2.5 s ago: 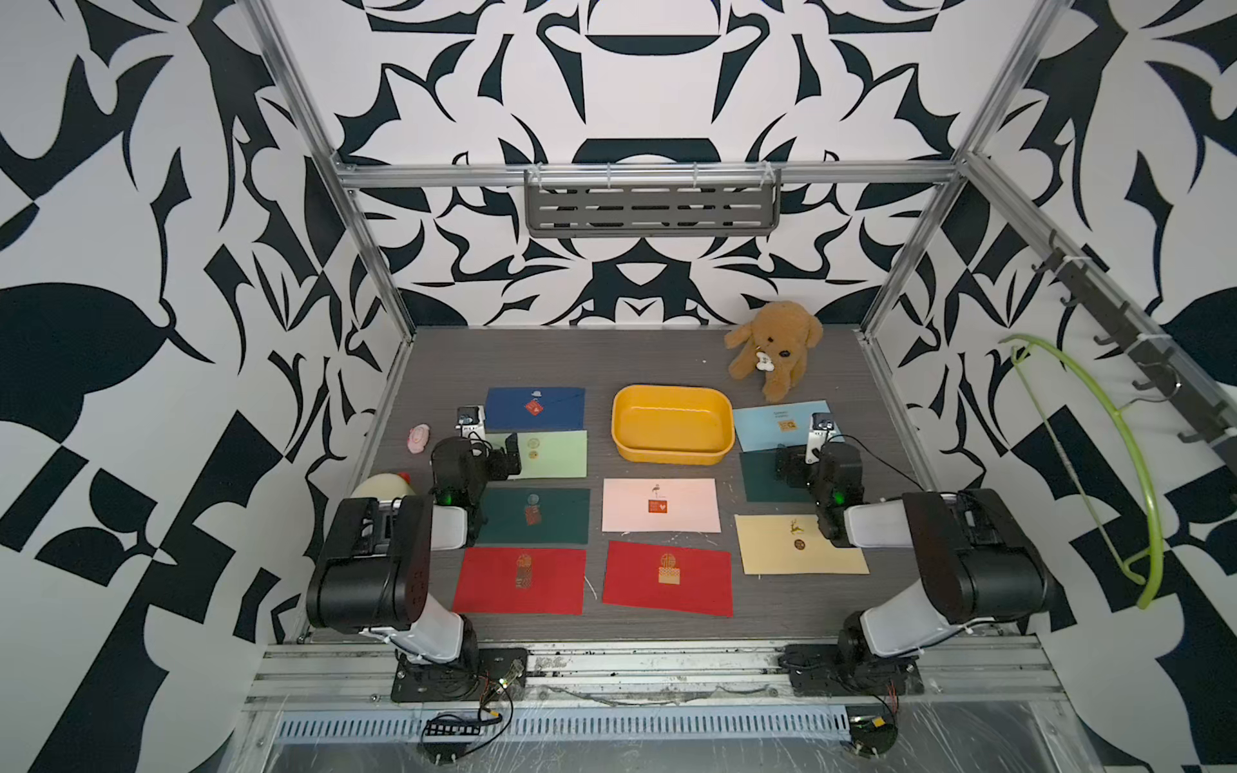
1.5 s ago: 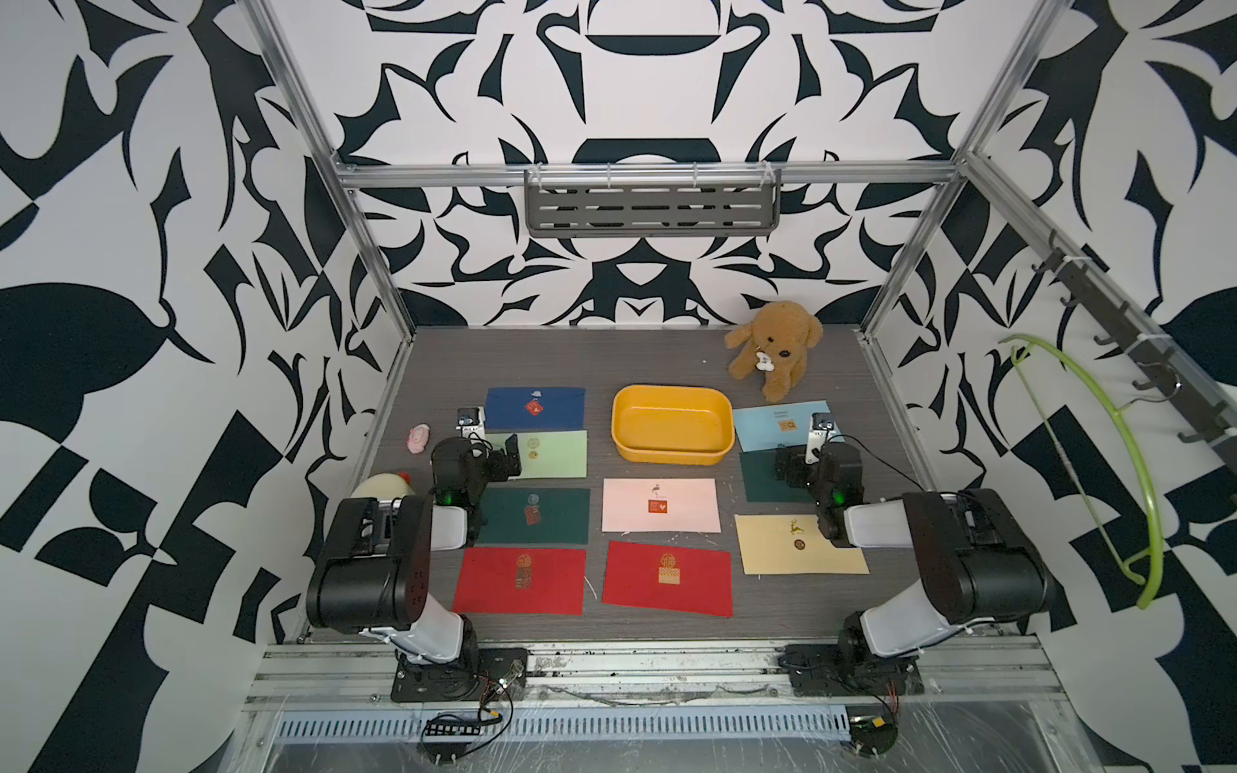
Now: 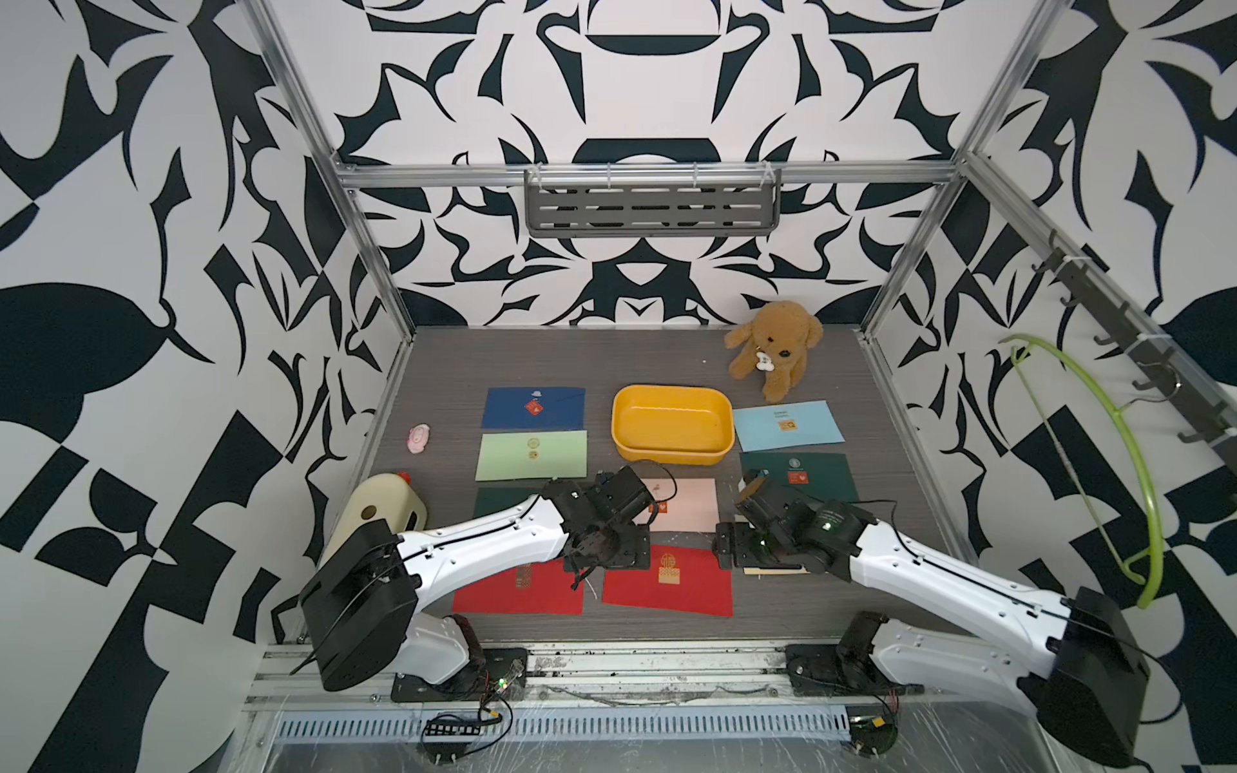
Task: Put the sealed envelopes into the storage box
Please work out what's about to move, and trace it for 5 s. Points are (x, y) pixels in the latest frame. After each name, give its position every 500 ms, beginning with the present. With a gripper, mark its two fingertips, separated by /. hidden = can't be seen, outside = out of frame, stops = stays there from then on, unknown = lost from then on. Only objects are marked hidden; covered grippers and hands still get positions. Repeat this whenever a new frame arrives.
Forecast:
robot's left gripper: (590, 557)/(642, 554) (621, 562)/(669, 564) (626, 565)/(674, 558) (620, 570)/(665, 551) (621, 573)/(663, 547) (621, 574)/(662, 547) (620, 575)/(661, 548) (621, 576)/(661, 547) (628, 577)/(668, 547) stops
robot's right gripper: (713, 544)/(757, 546) (716, 573)/(756, 585) (710, 581)/(749, 596) (705, 587)/(742, 603) (696, 585)/(729, 602) (709, 587)/(730, 598) (717, 578)/(736, 587) (713, 593)/(739, 604) (712, 593)/(734, 605) (725, 592)/(727, 593) (709, 581)/(739, 589)

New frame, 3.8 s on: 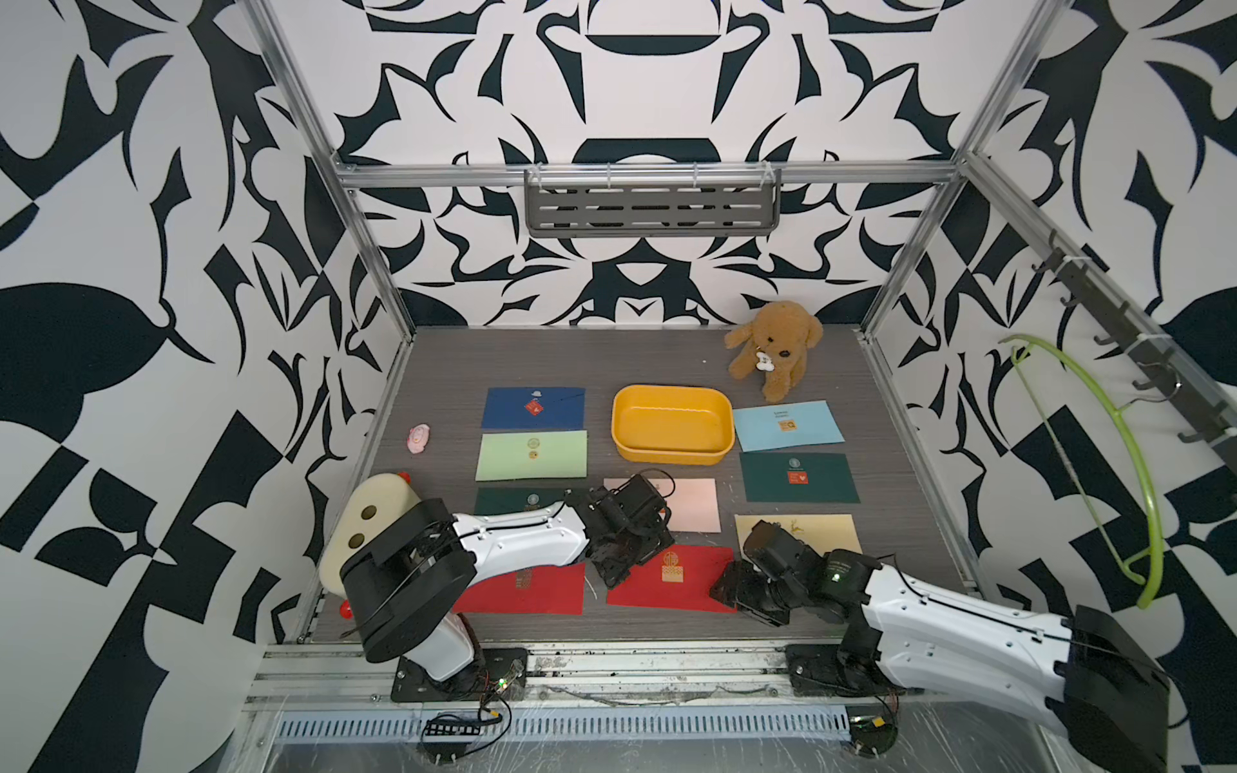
robot's right gripper: (709, 593)/(733, 605) (721, 593)/(726, 596) (720, 581)/(745, 590) (717, 594)/(749, 602) (712, 589)/(743, 599) (721, 577)/(749, 590) (715, 572)/(743, 584) (721, 573)/(739, 582) (724, 576)/(740, 584) (720, 578)/(737, 585) (733, 582)/(734, 583)

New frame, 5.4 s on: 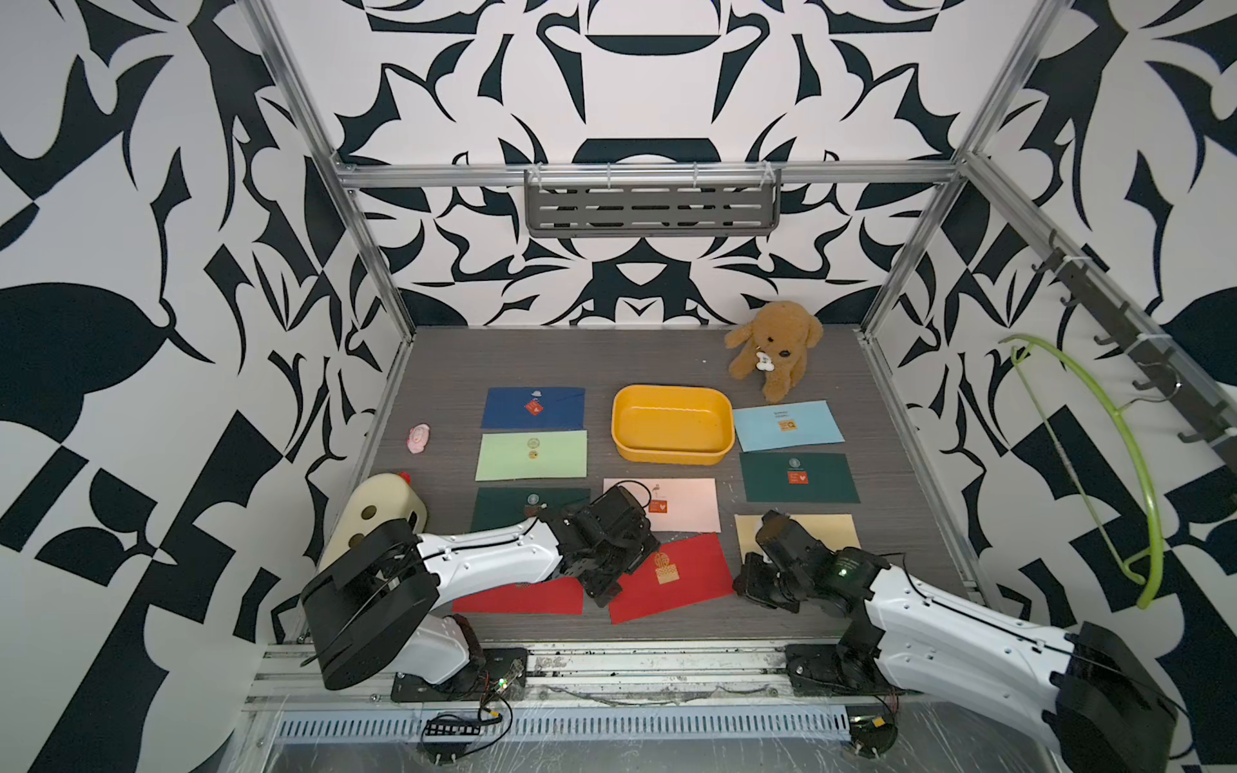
red envelope: (667, 578) (666, 569) (665, 560) (662, 557) (661, 555) (661, 556) (662, 558) (664, 560) (658, 541) (646, 508) (632, 482)
robot's left gripper: (618, 589)/(654, 549) (595, 568)/(644, 548) (620, 515)/(662, 527) (646, 513)/(669, 533) (650, 520)/(670, 539) (655, 527)/(667, 540) (658, 525)/(663, 530) (661, 528)/(661, 528) (668, 504)/(669, 504) (658, 477)/(659, 477) (635, 451)/(635, 451)
robot's right gripper: (733, 582)/(734, 583) (737, 576)/(738, 576) (731, 550)/(732, 550) (729, 546)/(729, 546) (726, 539)/(727, 539) (726, 538)/(727, 539) (727, 537)/(728, 538) (729, 537)/(730, 537) (740, 503)/(753, 506) (733, 435)/(747, 438) (722, 421)/(736, 423)

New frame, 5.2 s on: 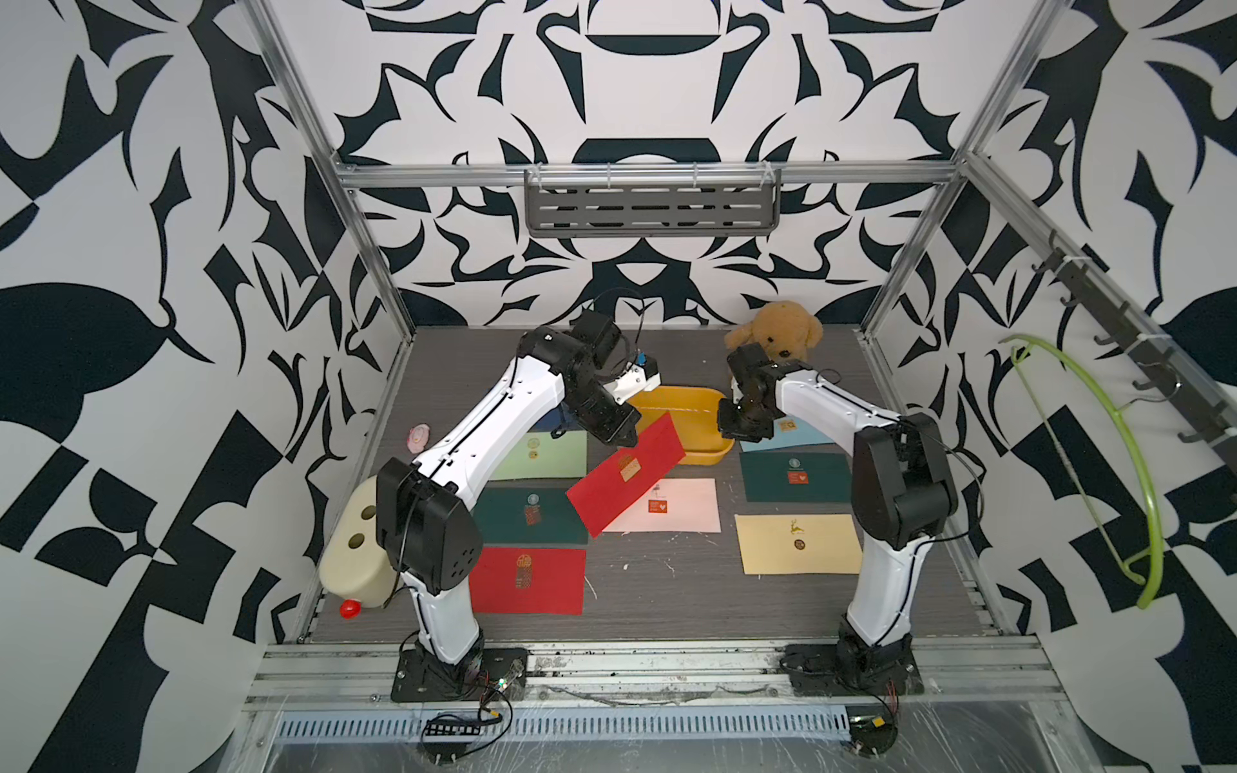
red envelope: (626, 473) (634, 410) (634, 415) (636, 436) (634, 442) (636, 450) (648, 427) (657, 411) stops
yellow storage box: (673, 423) (671, 423) (651, 428) (647, 444) (647, 456) (645, 452) (653, 431) (659, 414) stops
robot's left gripper: (631, 442)/(632, 443) (638, 385)/(638, 385) (638, 390)/(638, 391) (638, 397)/(639, 398) (639, 418)/(640, 419) (633, 409)/(645, 422) (594, 359)/(630, 373) (561, 464)/(599, 463) (581, 496)/(616, 485) (589, 516)/(621, 501) (601, 516)/(630, 502)
robot's right gripper: (722, 429)/(734, 431) (723, 428)/(725, 429) (706, 419)/(709, 419) (705, 433)/(708, 433) (705, 440)/(708, 440) (701, 440)/(704, 440) (711, 432)/(713, 432) (712, 420)/(715, 421) (711, 414)/(729, 417) (719, 467)/(745, 471) (685, 486)/(696, 487)

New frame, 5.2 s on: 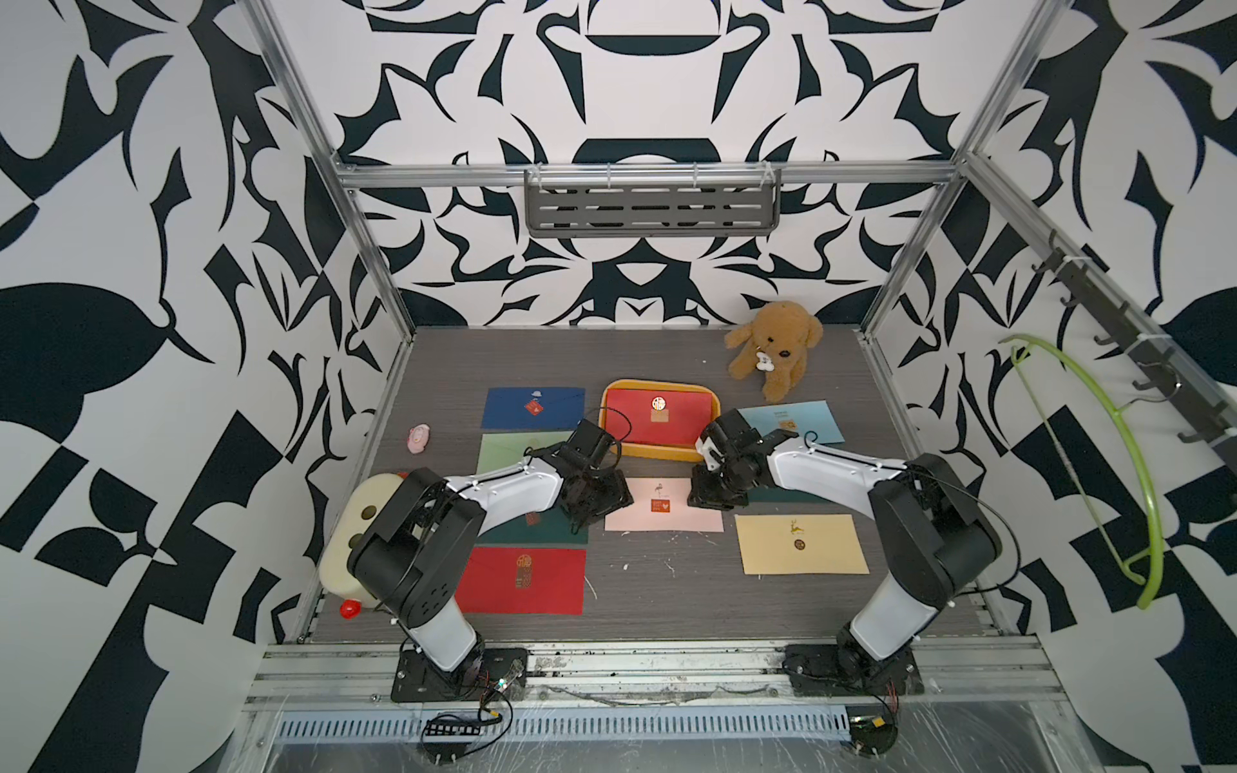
pink envelope: (663, 504) (665, 504) (667, 504) (666, 504) (665, 503) (666, 501) (666, 501) (665, 502) (679, 497) (697, 494) (700, 502)
robot's left gripper: (603, 516)/(632, 501) (605, 512)/(634, 499) (603, 511)/(633, 498) (599, 527)/(629, 514) (602, 519)/(630, 507) (607, 520)/(632, 509) (615, 510)/(636, 503) (618, 508)/(622, 508) (631, 511)/(632, 511) (649, 494)/(650, 494) (648, 498)/(649, 498)
robot's right gripper: (688, 499)/(696, 500) (689, 503)/(695, 504) (688, 480)/(702, 482) (700, 506)/(708, 508) (698, 510)/(703, 510) (697, 510)/(702, 511) (694, 510)/(699, 510) (692, 509)/(697, 509) (683, 492)/(706, 486) (693, 464)/(715, 448) (705, 475)/(708, 472)

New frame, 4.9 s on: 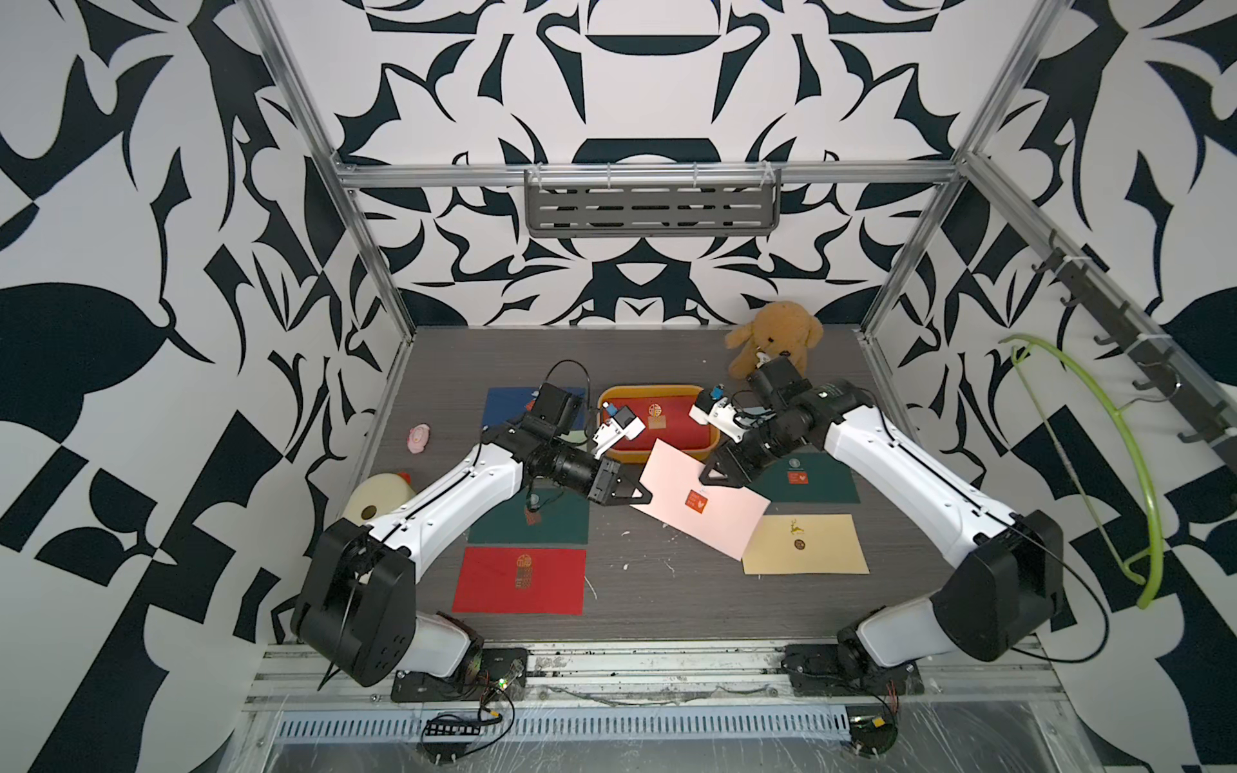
red envelope: (655, 423) (655, 423) (655, 423) (657, 425) (662, 453) (682, 497) (690, 510) (685, 504) (669, 472) hidden hidden
pink envelope: (700, 501) (702, 506) (717, 495) (723, 486) (719, 459) (708, 470) (701, 499) (693, 497) (672, 469) (669, 436) (669, 415)
yellow storage box: (657, 423) (657, 423) (657, 423) (659, 423) (664, 453) (683, 497) (691, 510) (685, 502) (671, 470) (670, 436) (671, 415)
robot's left gripper: (649, 499)/(649, 499) (633, 480)/(641, 482) (589, 437)/(606, 432) (597, 434)/(607, 431) (599, 452)/(603, 451) (624, 479)/(628, 480) (627, 479)/(631, 480) (623, 479)/(627, 480) (606, 466)/(610, 466) (610, 426)/(615, 424) (593, 425)/(615, 420)
robot's right gripper: (700, 479)/(709, 471) (712, 481)/(712, 480) (722, 470)/(722, 470) (728, 464)/(729, 464) (723, 429)/(724, 429) (708, 441)/(708, 441) (706, 473)/(706, 473) (702, 477)/(706, 475) (714, 430)/(742, 422) (741, 465)/(777, 468) (755, 528)/(785, 532)

